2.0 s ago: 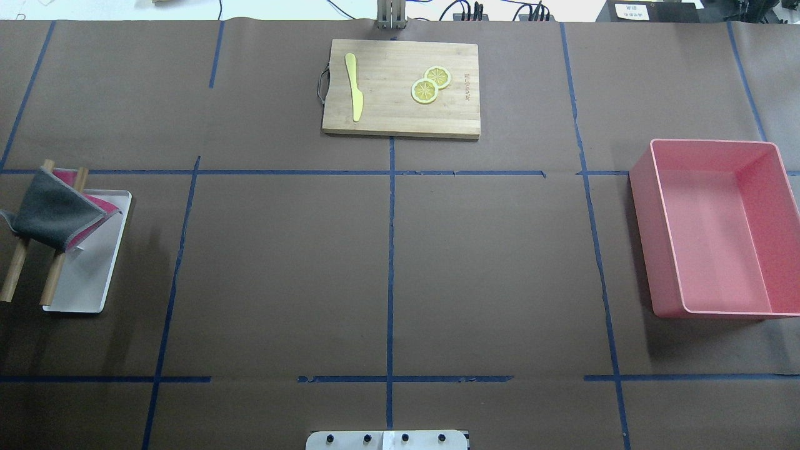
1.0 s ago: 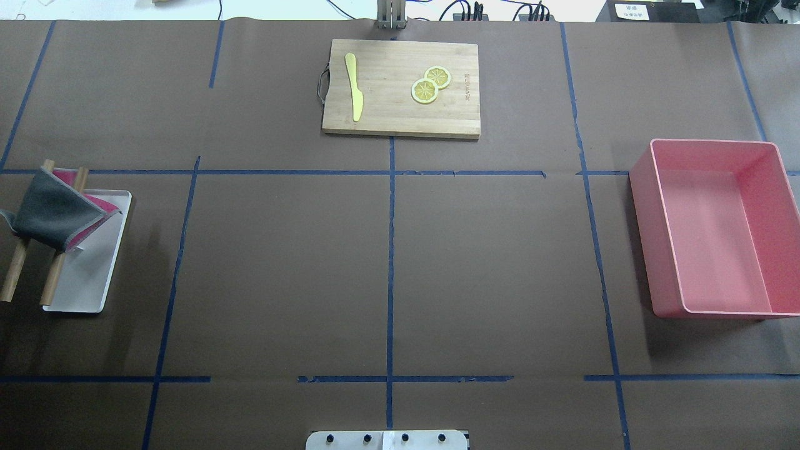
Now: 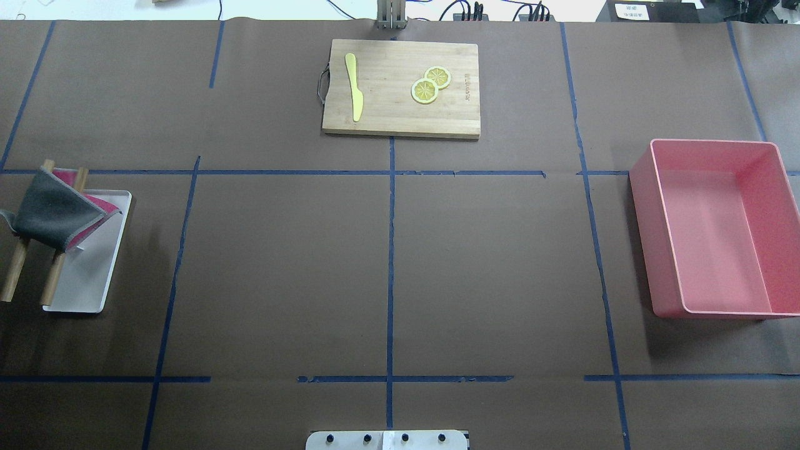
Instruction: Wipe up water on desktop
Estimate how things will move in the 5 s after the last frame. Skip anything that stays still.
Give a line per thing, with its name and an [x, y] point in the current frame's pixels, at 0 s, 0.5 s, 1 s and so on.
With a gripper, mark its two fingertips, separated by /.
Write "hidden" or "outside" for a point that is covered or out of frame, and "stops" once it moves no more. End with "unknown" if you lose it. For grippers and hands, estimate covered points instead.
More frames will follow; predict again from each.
grey and pink cloth: [59, 210] [59, 210] [60, 210] [61, 208] [60, 205] [77, 190] [154, 157] [264, 184] [328, 208] [366, 205] [388, 199]
robot's left gripper: outside outside/[31, 195] outside/[47, 213] [25, 216]/[35, 216] [30, 214]/[31, 214] [46, 198]/[47, 197] [141, 157]/[142, 156] [258, 171]/[259, 169] [322, 199]/[323, 197] [362, 195]/[363, 193] [387, 183]/[388, 181]
robot's right gripper: outside outside outside outside outside outside outside [739, 149]/[765, 117] [616, 140]/[635, 96] [492, 168]/[513, 122] [431, 205]/[455, 158]

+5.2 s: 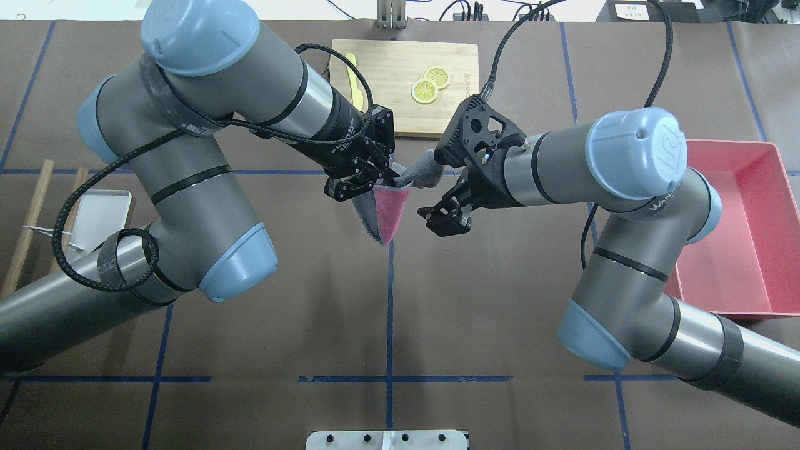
grey and pink cloth: [394, 196] [399, 204] [400, 207] [398, 208] [399, 212] [420, 219] [450, 225] [496, 236] [530, 250] [520, 256] [455, 257]
robot's left gripper: [392, 180]/[393, 179] [401, 187]/[402, 186] [403, 190]/[403, 188] [402, 190]/[403, 188] [394, 195]/[403, 182] [331, 200]/[373, 156] [219, 191]/[268, 166] [48, 193]/[104, 194] outside outside outside
robot's right gripper: [422, 212]/[447, 165] [412, 219]/[437, 170] [414, 215]/[434, 178] [422, 199]/[423, 197] [422, 200]/[422, 199] [437, 201]/[437, 201] [479, 213]/[480, 212] [532, 231]/[533, 231] [586, 250]/[587, 250] [570, 246]/[570, 246] [459, 240]/[460, 240]

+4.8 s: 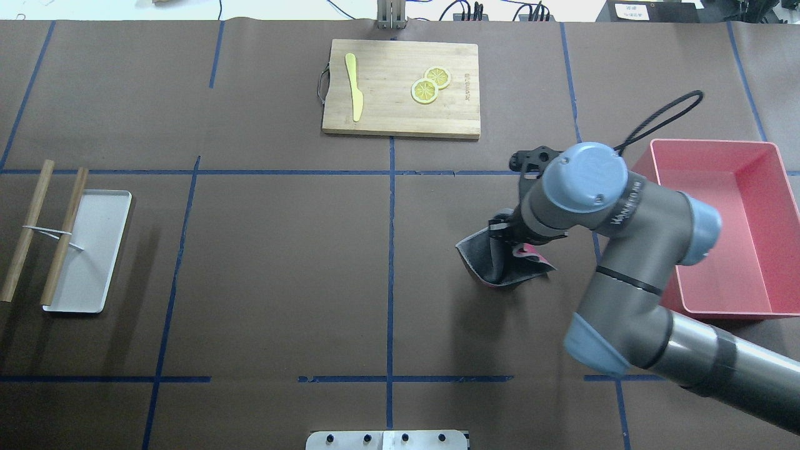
grey and pink cloth: [501, 256] [408, 258] [418, 256] [501, 246] [529, 242] [477, 248] [417, 221] [518, 189] [658, 187] [758, 193] [747, 200]
robot's right gripper: [518, 241]/[519, 241] [402, 239]/[403, 239] [430, 243]/[431, 243] [550, 240]/[551, 240] [583, 237]/[584, 237] [490, 235]/[491, 235] [440, 218]/[441, 218] [550, 175]/[551, 175] [717, 152]/[718, 152] outside outside

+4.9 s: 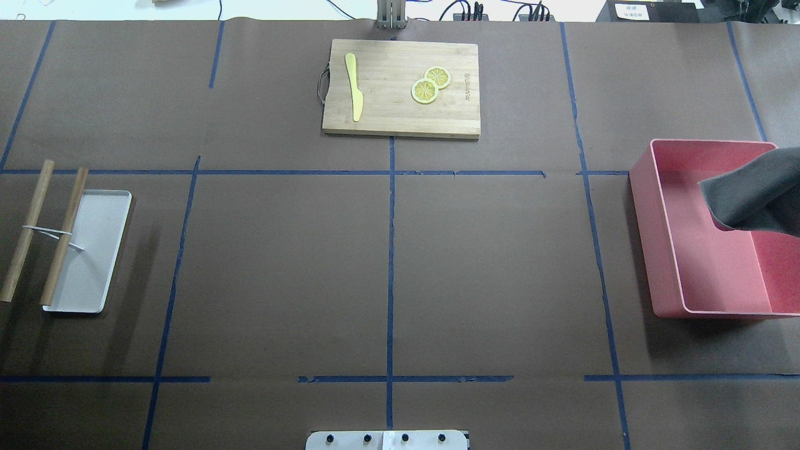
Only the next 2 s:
grey and pink cloth: [758, 193] [712, 225] [706, 229] stops

